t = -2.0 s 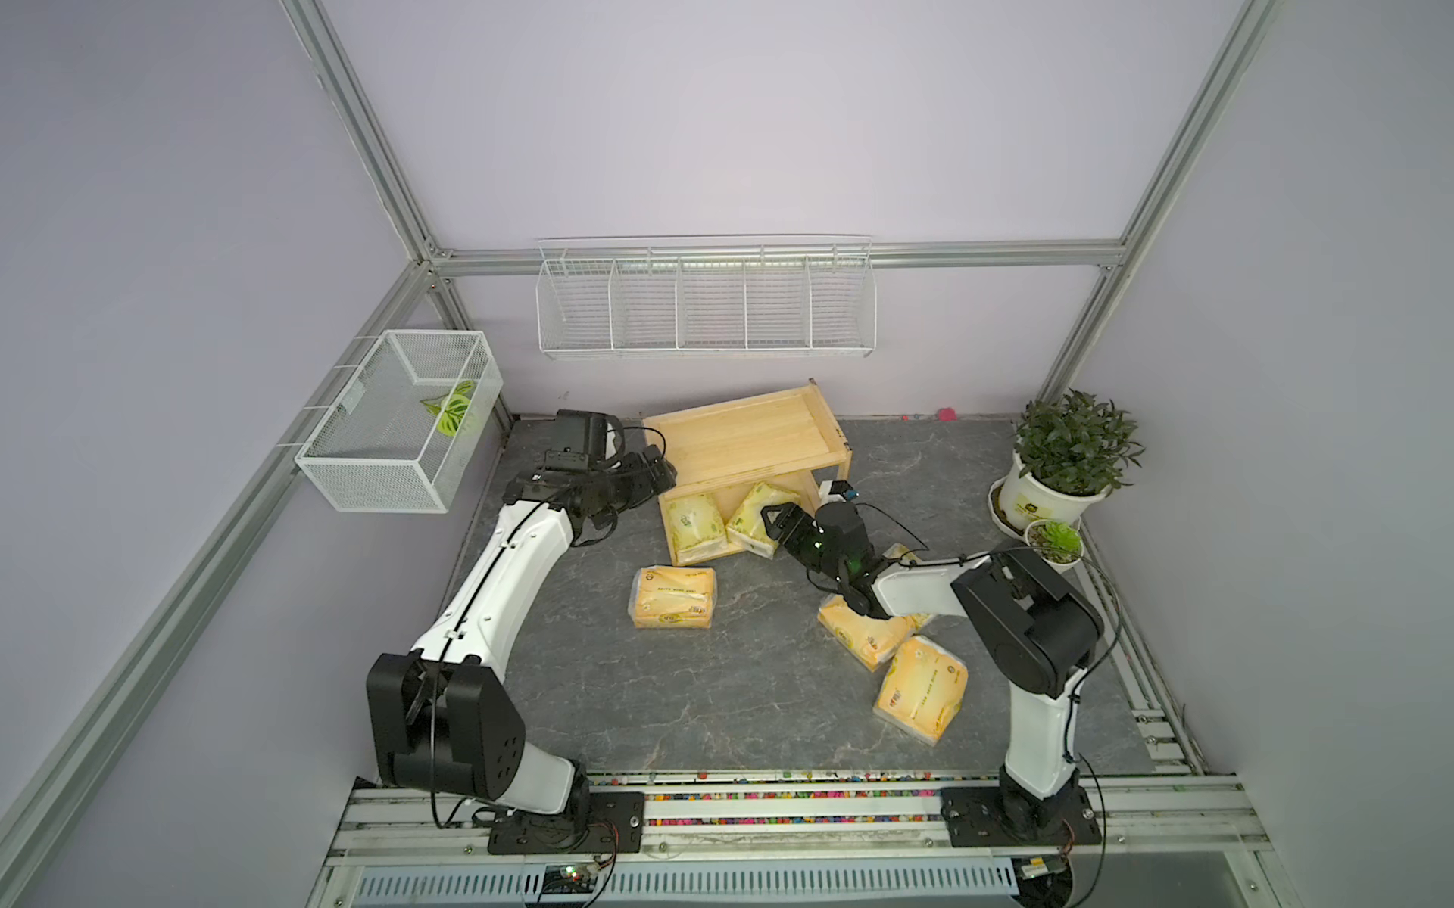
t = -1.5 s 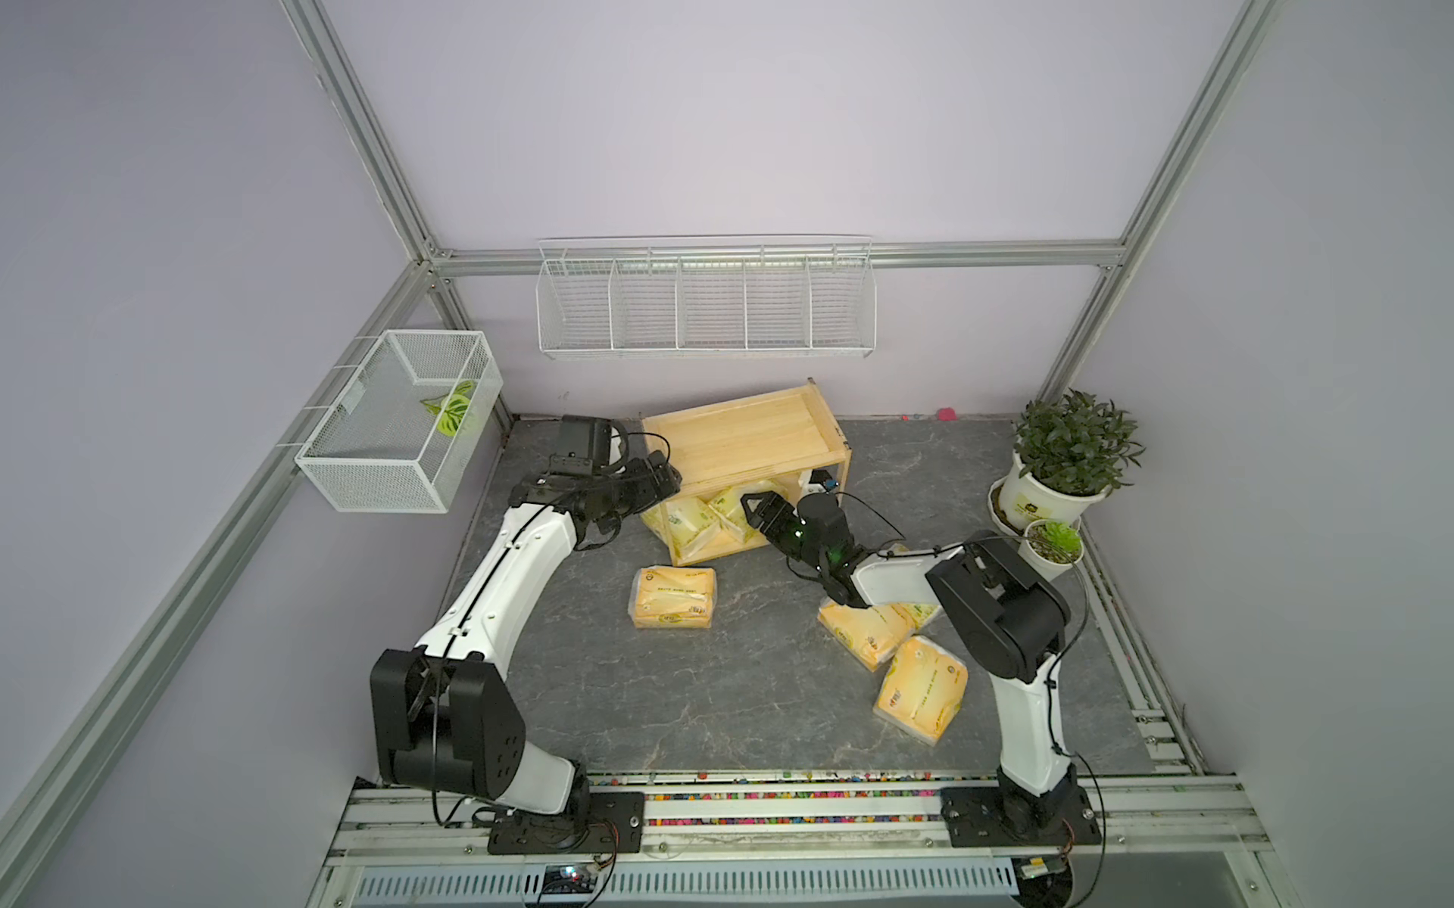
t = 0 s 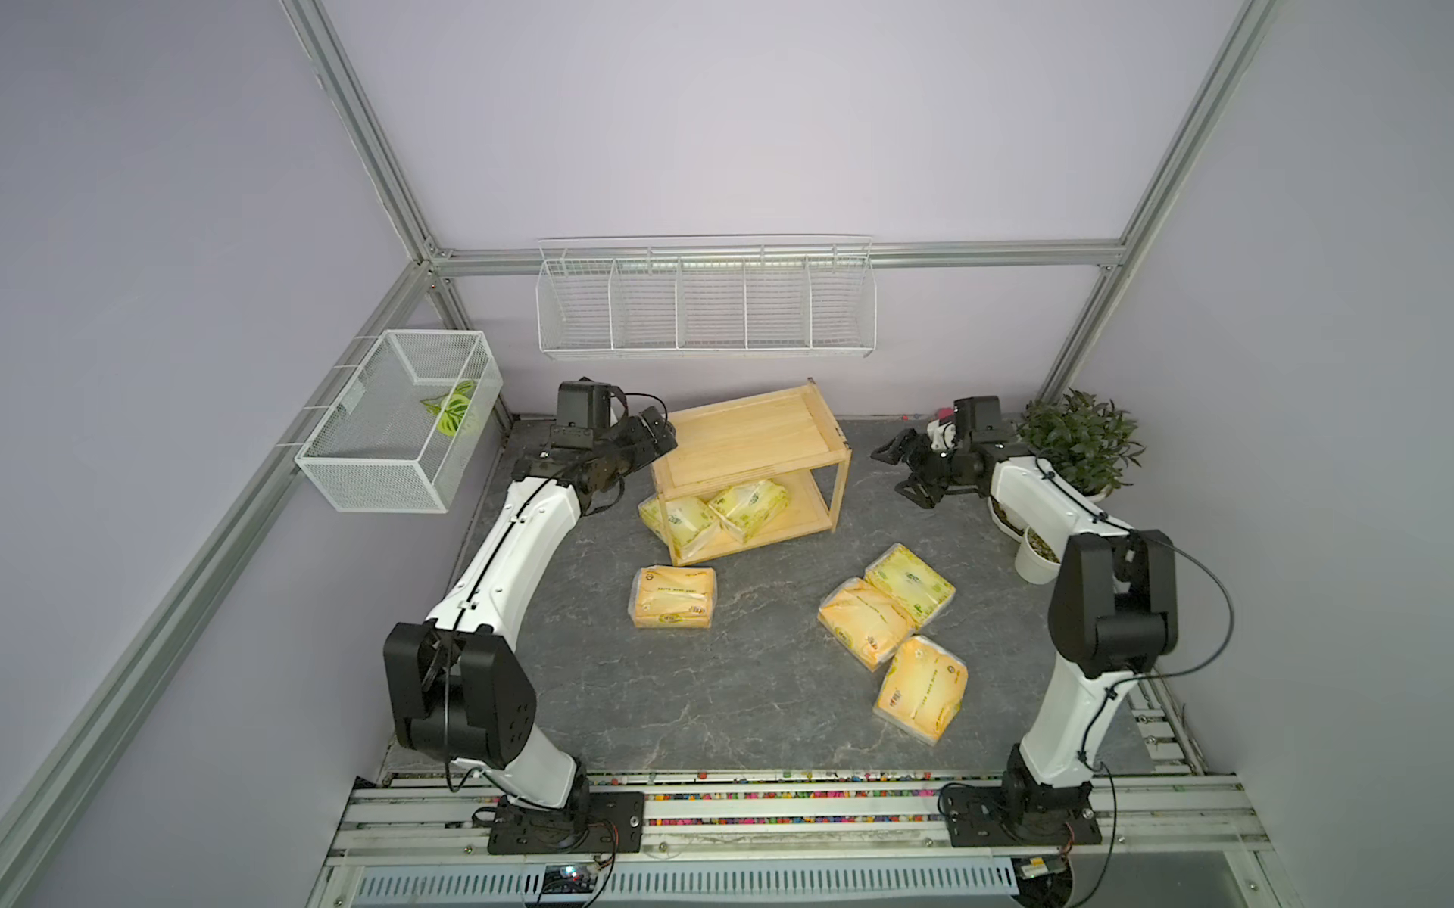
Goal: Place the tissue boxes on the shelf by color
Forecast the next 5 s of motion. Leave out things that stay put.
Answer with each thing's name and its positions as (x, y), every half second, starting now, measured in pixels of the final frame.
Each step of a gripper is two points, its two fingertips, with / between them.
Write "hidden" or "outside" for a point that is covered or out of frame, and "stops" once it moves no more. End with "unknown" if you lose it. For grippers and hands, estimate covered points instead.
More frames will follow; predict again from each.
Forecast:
robot's left gripper: (628, 459)/(674, 429) (648, 461)/(692, 434) (658, 470)/(702, 444) (653, 469)/(699, 444) (582, 477)/(633, 443) (557, 577)/(591, 525) (573, 563)/(600, 513) (590, 554)/(613, 505) (611, 537)/(624, 489) (633, 512)/(642, 464) (644, 502)/(652, 455)
robot's right gripper: (873, 455)/(895, 486) (839, 466)/(861, 493) (835, 504)/(858, 530) (847, 520)/(874, 546) (853, 515)/(882, 536) (783, 560)/(815, 574) stops

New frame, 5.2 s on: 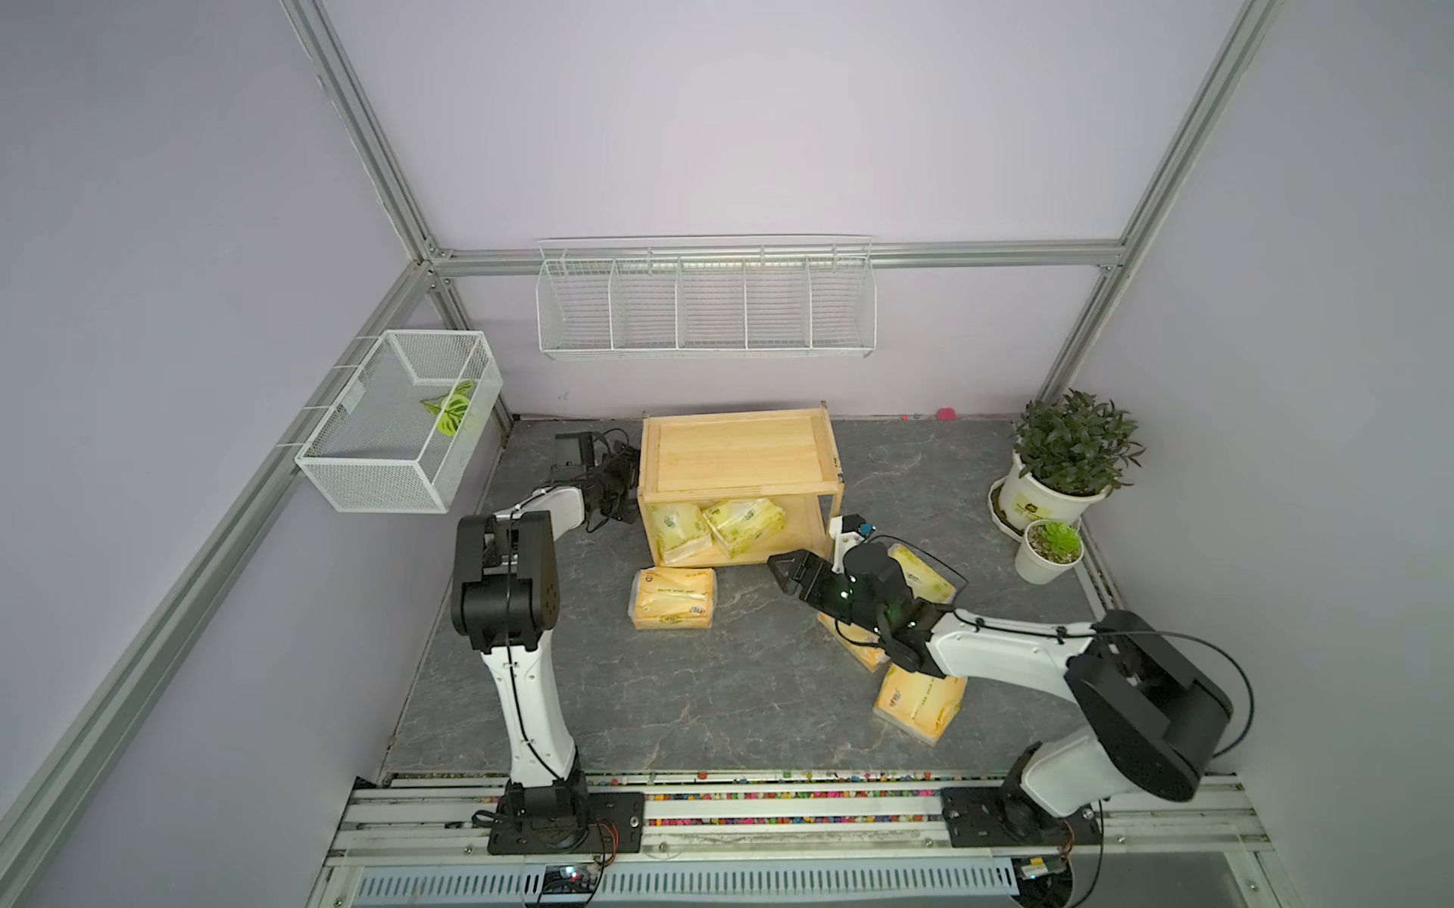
robot's left gripper: (648, 500)/(656, 453) (619, 506)/(633, 458) (620, 505)/(635, 458) (622, 508)/(638, 462) stops
robot's right gripper: (769, 560)/(798, 577) (756, 543)/(778, 564) (755, 525)/(777, 548) (753, 512)/(772, 536) (750, 496)/(766, 522) (754, 507)/(775, 533) (737, 508)/(758, 532) (730, 515)/(748, 535) (732, 521)/(744, 534) (743, 534)/(743, 535) (764, 528)/(764, 528)

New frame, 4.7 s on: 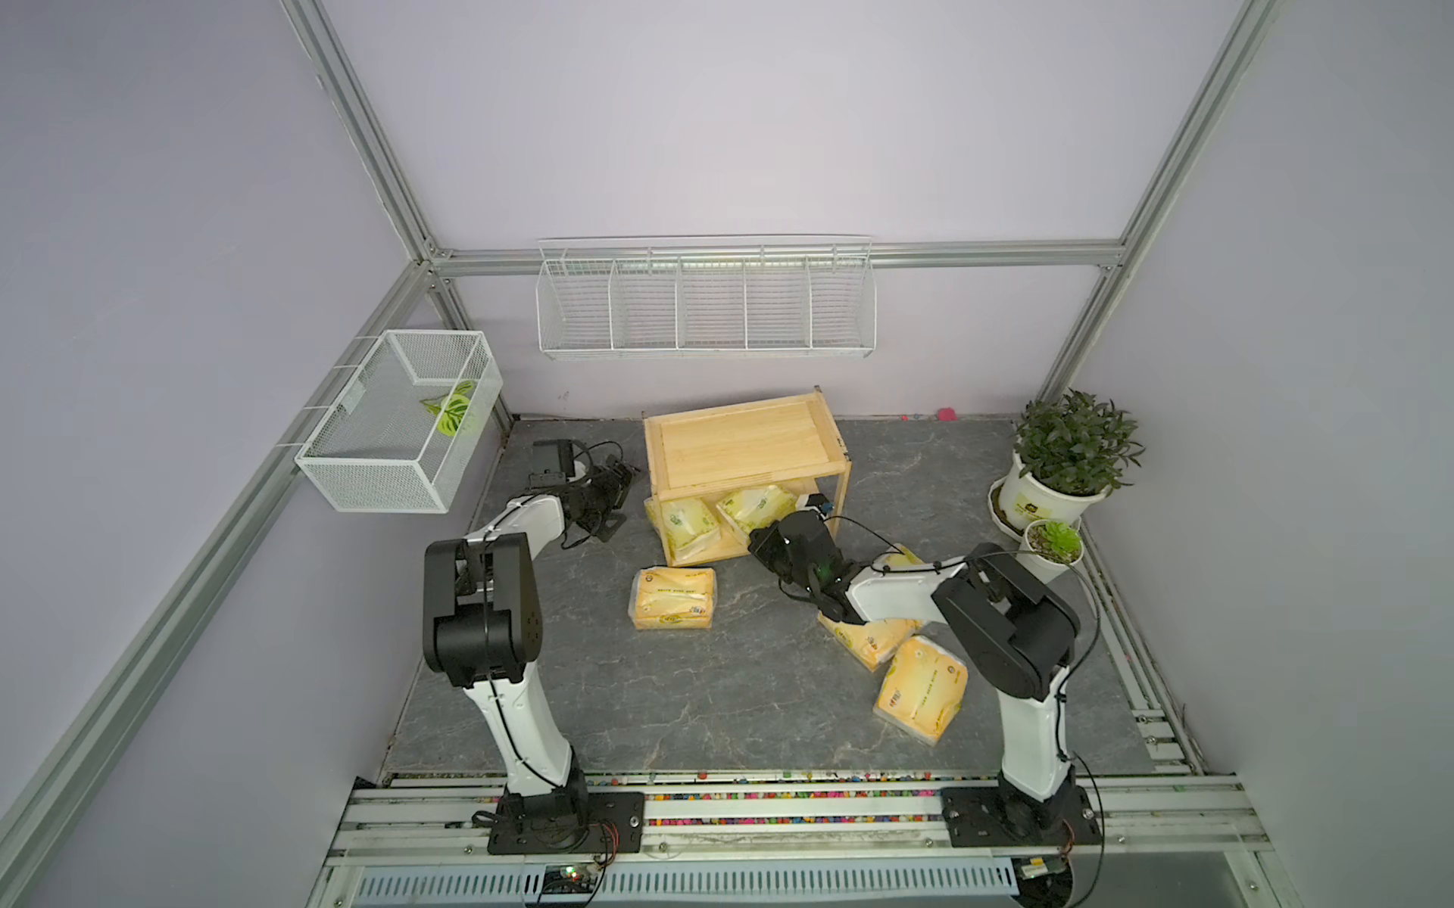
robot's left gripper: (626, 517)/(647, 473) (628, 517)/(649, 474) (630, 511)/(652, 469) (632, 505)/(656, 463) (635, 509)/(659, 468) (638, 511)/(662, 470) (642, 513)/(666, 472) (642, 511)/(667, 472) (644, 507)/(669, 468) (635, 508)/(661, 468) (660, 510)/(685, 469)
robot's right gripper: (752, 533)/(753, 533) (776, 538)/(776, 538) (779, 529)/(806, 546) (767, 518)/(807, 520) (768, 531)/(808, 533) (744, 524)/(780, 524) (756, 529)/(791, 530) (767, 507)/(798, 513) (773, 520)/(801, 529) (834, 495)/(863, 508) (881, 482)/(908, 506)

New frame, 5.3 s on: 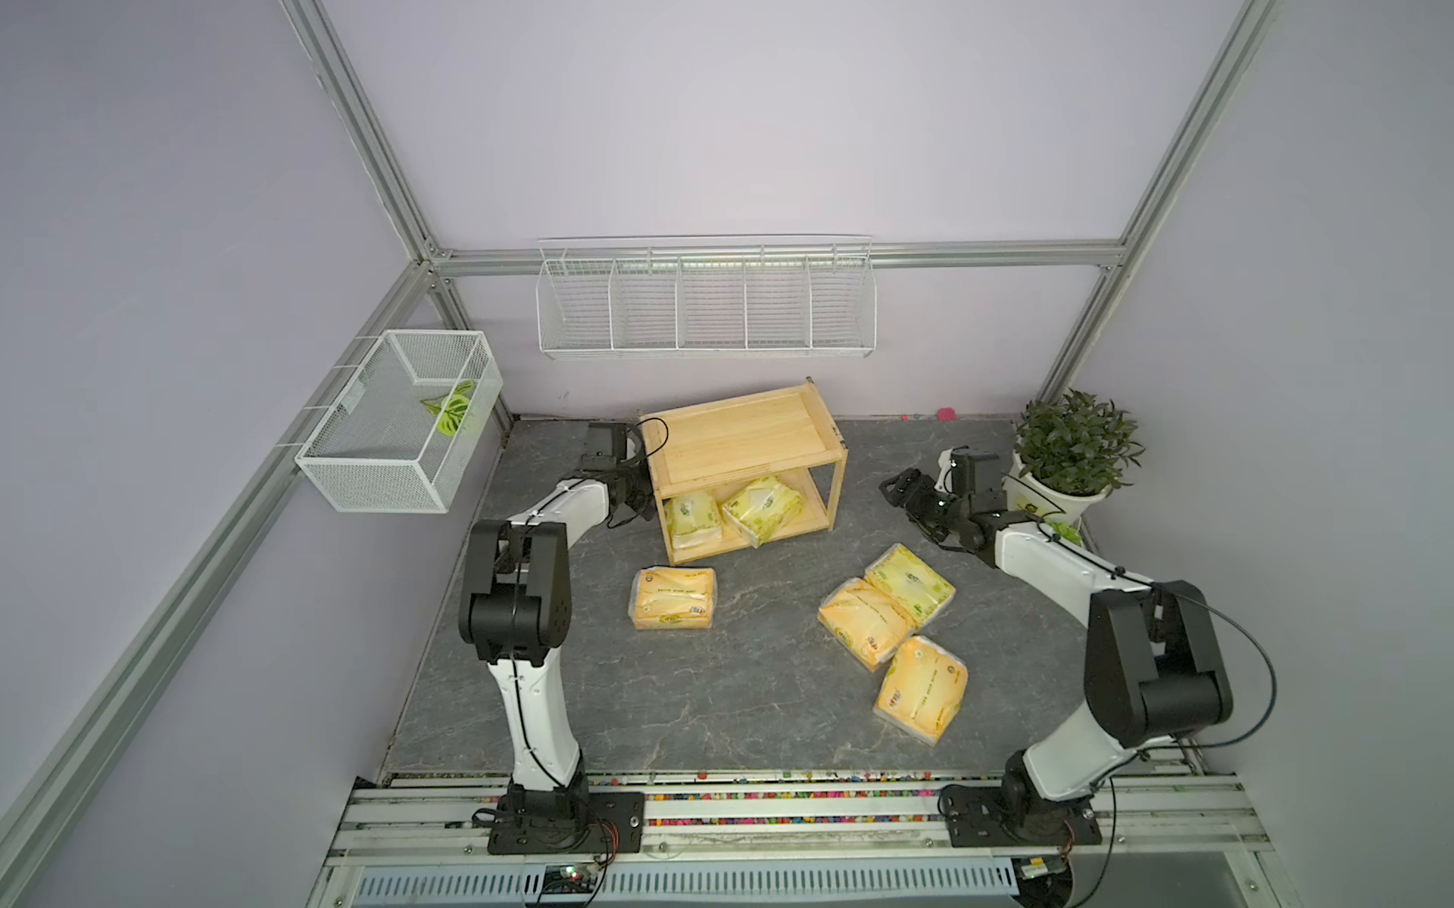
wooden shelf: (743, 470) (743, 470) (728, 476) (727, 495) (737, 504) stops
yellow tissue pack: (693, 518) (693, 518) (678, 521) (678, 536) (685, 548) stops
yellow tissue pack: (761, 508) (761, 508) (750, 516) (752, 540) (760, 550) stops
robot's left gripper: (671, 496)/(694, 456) (661, 502)/(687, 461) (640, 515)/(667, 472) (638, 526)/(667, 483) (653, 538)/(683, 497) (616, 536)/(644, 491) (591, 529)/(620, 483) (607, 526)/(644, 485) (665, 555)/(712, 526) (683, 559)/(731, 532) (688, 550)/(735, 523)
robot's right gripper: (881, 485)/(906, 511) (853, 461)/(876, 486) (815, 478)/(836, 498) (811, 525)/(835, 542) (856, 515)/(883, 537) (843, 570)/(871, 591) (827, 572)/(853, 593) (929, 559)/(963, 588) (923, 583)/(951, 614) (833, 667)/(872, 678) (825, 701)/(870, 705)

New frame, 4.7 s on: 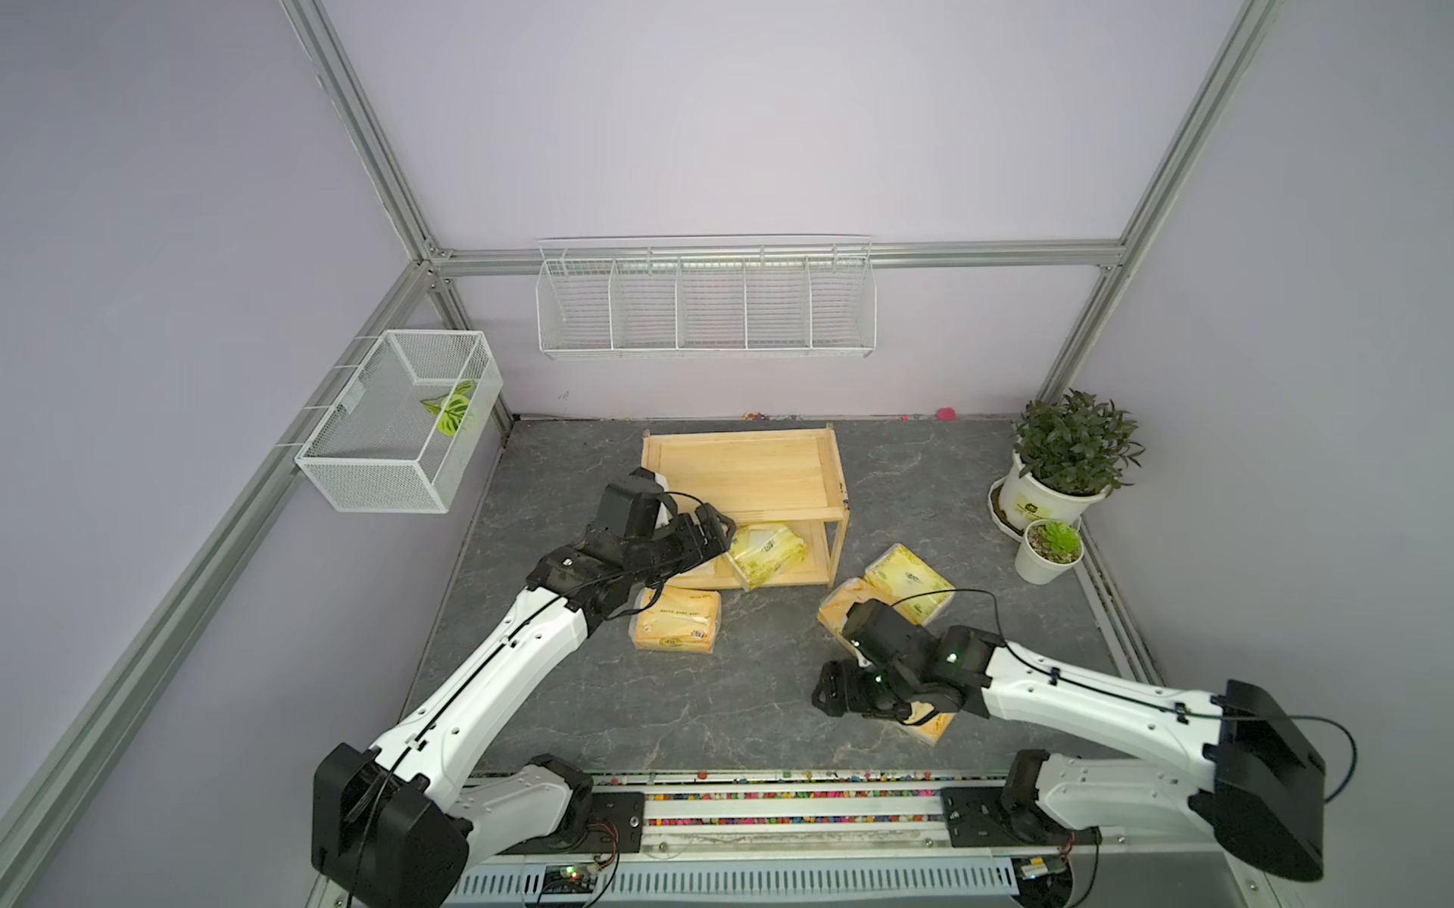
yellow tissue pack: (909, 586) (909, 586) (909, 586) (909, 586) (907, 589) (883, 617) (859, 639) (843, 645) stops
orange tissue pack: (866, 622) (866, 622) (866, 622) (866, 622) (864, 624) (832, 642) (800, 660) (782, 670) (782, 670) (782, 670) (760, 654)
orange tissue pack: (920, 688) (950, 679) (1004, 658) stops
robot's left gripper: (686, 553)/(733, 526) (689, 550)/(736, 523) (714, 545)/(763, 523) (744, 559)/(796, 544) (748, 559)/(800, 545) (749, 560)/(802, 546) (751, 579)/(804, 567) (789, 600)/(842, 593) (834, 654)/(891, 657) (841, 682)/(899, 686) (805, 682)/(863, 683)
robot's right gripper: (815, 699)/(857, 703) (856, 684)/(902, 694) (935, 645)/(976, 673) (930, 535)/(962, 564) (904, 522)/(932, 548) (880, 576)/(911, 602) (838, 600)/(871, 624) (863, 621)/(903, 638) (914, 634)/(956, 658) (928, 624)/(965, 655) (921, 617)/(957, 648)

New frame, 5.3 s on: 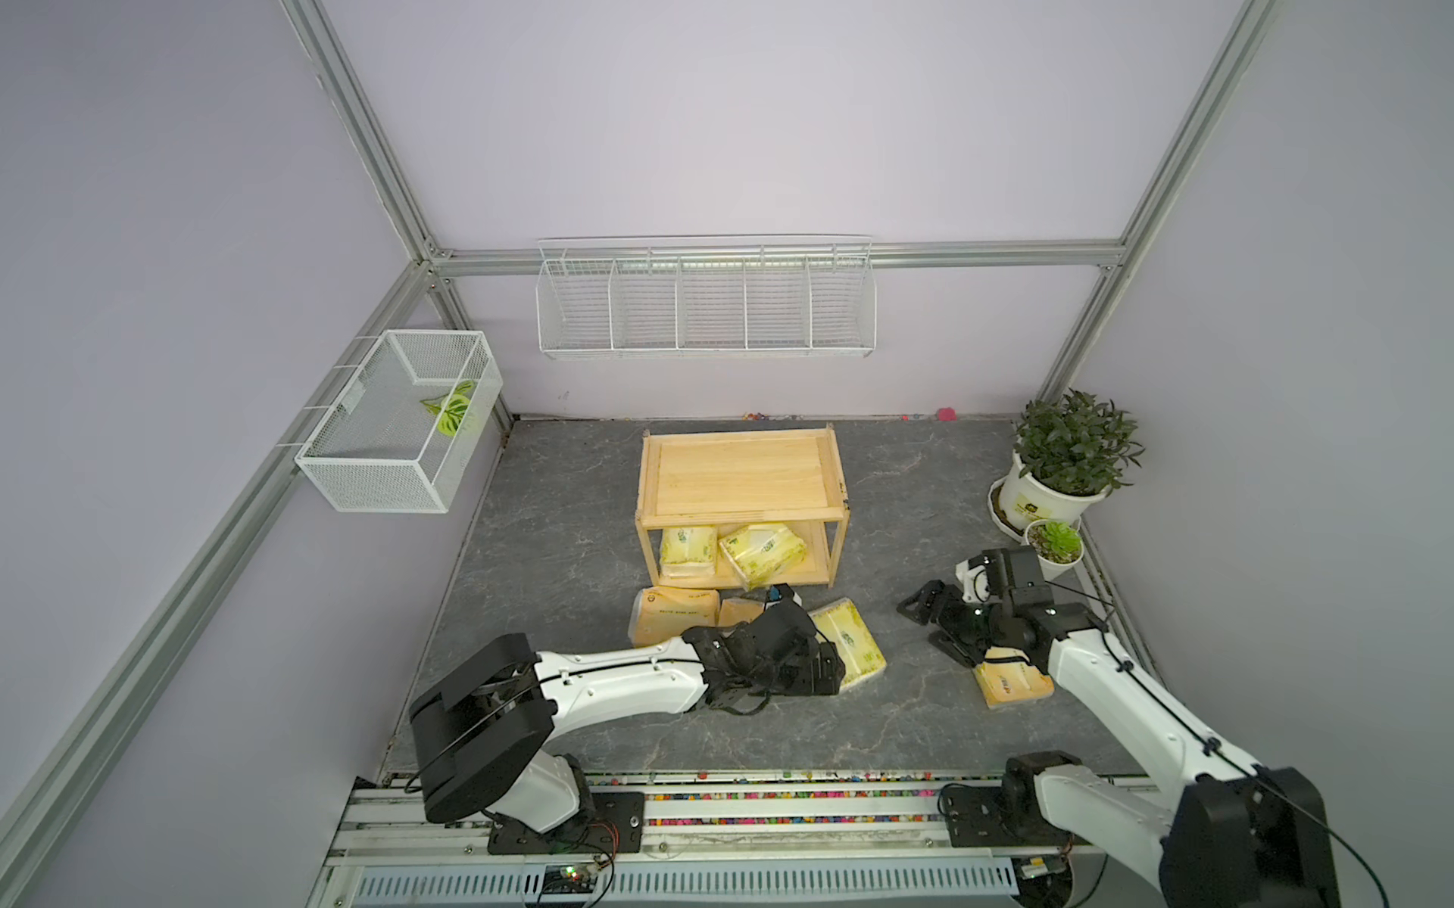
yellow tissue pack: (843, 645) (844, 645) (845, 645) (844, 646) (843, 647) (844, 650) (847, 656) (877, 620) (909, 590) (892, 535) (859, 515)
robot's left gripper: (786, 673)/(843, 670) (813, 662)/(866, 653) (809, 658)/(858, 644) (803, 653)/(851, 638) (814, 650)/(860, 634) (819, 653)/(866, 637) (818, 655)/(867, 641) (816, 558)/(876, 551) (650, 499)/(709, 470) (586, 510)/(635, 470) (595, 503)/(640, 464)
robot's right gripper: (899, 609)/(929, 638) (878, 630)/(902, 659) (871, 632)/(890, 658) (869, 638)/(888, 664) (852, 650)/(863, 672) (846, 654)/(855, 675) (847, 666)/(851, 675) (876, 631)/(879, 638) (909, 600)/(912, 609) (899, 543)/(902, 552) (855, 520)/(859, 528)

